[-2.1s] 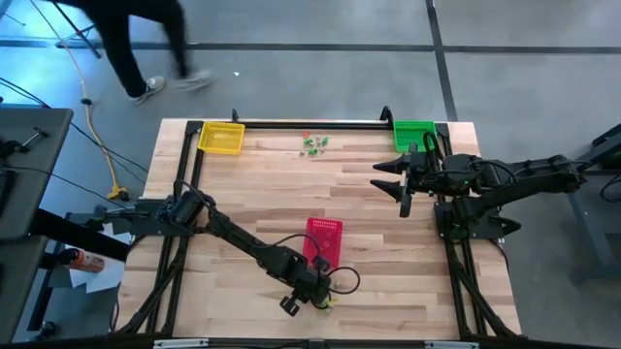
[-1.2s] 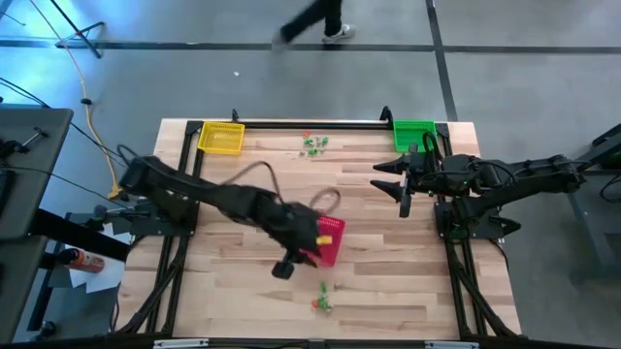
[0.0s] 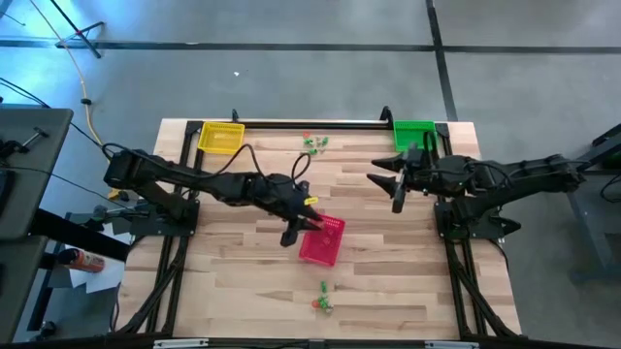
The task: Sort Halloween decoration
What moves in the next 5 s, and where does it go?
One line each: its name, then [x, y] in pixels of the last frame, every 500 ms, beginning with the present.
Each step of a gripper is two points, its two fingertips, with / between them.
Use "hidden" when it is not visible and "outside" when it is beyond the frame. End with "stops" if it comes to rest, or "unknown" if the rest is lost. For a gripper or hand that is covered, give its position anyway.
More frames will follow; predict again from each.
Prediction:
robot's left gripper: [322, 222]/[321, 227] [328, 216]/[328, 221] [326, 228]/[325, 234] [325, 236]/[324, 241] [322, 231]/[321, 236] [321, 227]/[320, 237] [319, 188]/[320, 200] [302, 152]/[303, 166] [287, 161]/[288, 171] [279, 156]/[280, 168] [279, 158]/[281, 170]
robot's right gripper: [367, 175]/[371, 163] [361, 173]/[364, 159] [361, 172]/[364, 158] [360, 174]/[364, 160] [360, 174]/[364, 161] [360, 174]/[364, 161] [360, 174]/[364, 161] [360, 175]/[363, 161] [360, 175]/[363, 161] [359, 173]/[362, 161] [324, 221]/[324, 208]

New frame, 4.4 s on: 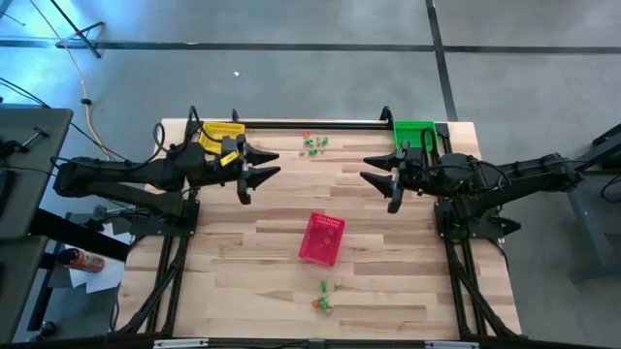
robot's right gripper: [360, 173]/[363, 161] [331, 206]/[331, 194] [311, 267]/[308, 252] [317, 308]/[310, 295] [317, 311]/[309, 299] [318, 308]/[311, 296] [316, 308]/[309, 297] [315, 306]/[310, 298] [314, 304]/[311, 299] [309, 284]/[306, 278] [303, 231]/[301, 224]

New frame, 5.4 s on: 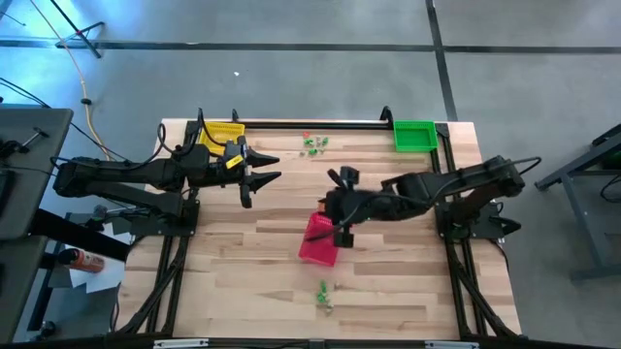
small orange pumpkin: [321, 207] [322, 230] [319, 225] hidden hidden hidden [329, 240] stops
robot's right gripper: [320, 211]/[321, 204] [317, 237]/[319, 230] [316, 224]/[318, 218] [318, 234]/[319, 228] [318, 239]/[319, 233] [318, 239]/[319, 233] [319, 240]/[320, 229] [344, 225]/[346, 212] [353, 214]/[356, 203] [350, 190]/[353, 179] [347, 188]/[350, 176]

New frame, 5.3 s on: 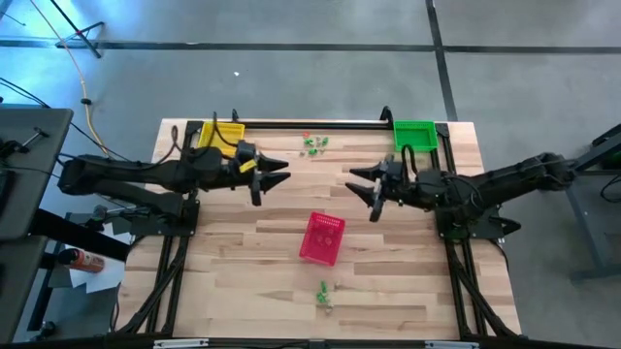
small orange pumpkin: [306, 135] [306, 135] [306, 135] [306, 135] [306, 135] hidden hidden hidden [288, 150] [298, 177] [301, 183]
robot's left gripper: [289, 165]/[291, 174] [292, 138]/[300, 143] [292, 119]/[301, 121] [302, 129]/[310, 130] [302, 126]/[309, 129] [306, 132]/[307, 132] [306, 134]/[306, 134] [292, 135]/[292, 135] [287, 148]/[287, 148] [297, 171]/[297, 171] [302, 171]/[302, 171]
robot's right gripper: [345, 182]/[349, 170] [348, 155]/[354, 146] [351, 143]/[357, 138] [351, 144]/[357, 139] [351, 145]/[357, 140] [351, 145]/[357, 140] [350, 146]/[357, 141] [350, 147]/[357, 142] [350, 147]/[357, 141] [350, 148]/[357, 141] [351, 143]/[358, 136]

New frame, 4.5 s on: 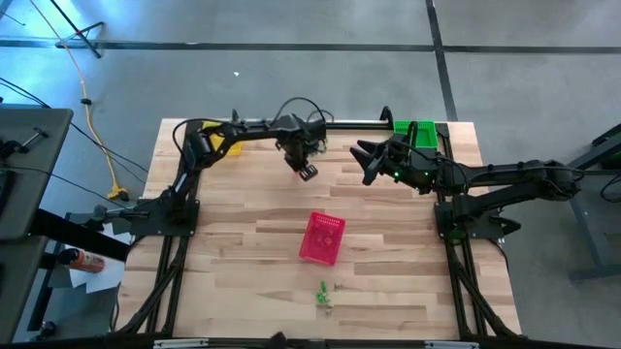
robot's left gripper: [297, 171]/[297, 171] [302, 171]/[302, 171] [296, 172]/[298, 178] [305, 171]/[303, 185] [303, 178]/[301, 191] [302, 179]/[300, 192] [302, 179]/[300, 192] [302, 180]/[300, 192] [302, 181]/[301, 193] [302, 184]/[301, 190] [300, 183]/[300, 187]

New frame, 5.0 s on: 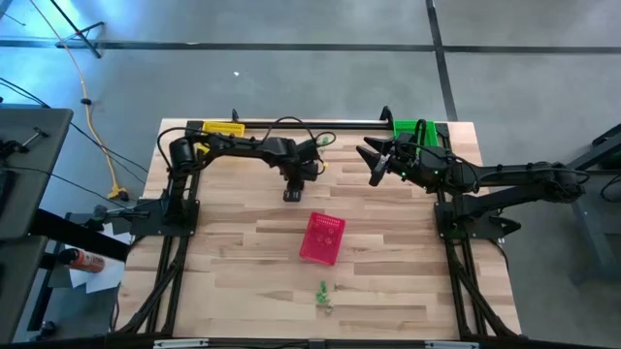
small orange pumpkin: hidden hidden [307, 177] [317, 203] hidden hidden hidden hidden [315, 230] stops
robot's left gripper: [300, 183]/[300, 187] [296, 159]/[297, 163] [301, 162]/[301, 166] [324, 200]/[324, 205] [317, 241]/[317, 246] [314, 243]/[313, 247] [314, 242]/[313, 247] [309, 238]/[306, 248] [315, 208]/[313, 220] [301, 171]/[303, 183] [286, 171]/[288, 182]
robot's right gripper: [356, 146]/[364, 138] [357, 145]/[364, 137] [356, 147]/[362, 138] [379, 142]/[383, 132] [381, 148]/[385, 139] [376, 151]/[380, 143] [367, 156]/[372, 147] [367, 156]/[372, 147] [367, 154]/[372, 146] [369, 151]/[371, 142] [352, 169]/[354, 158]

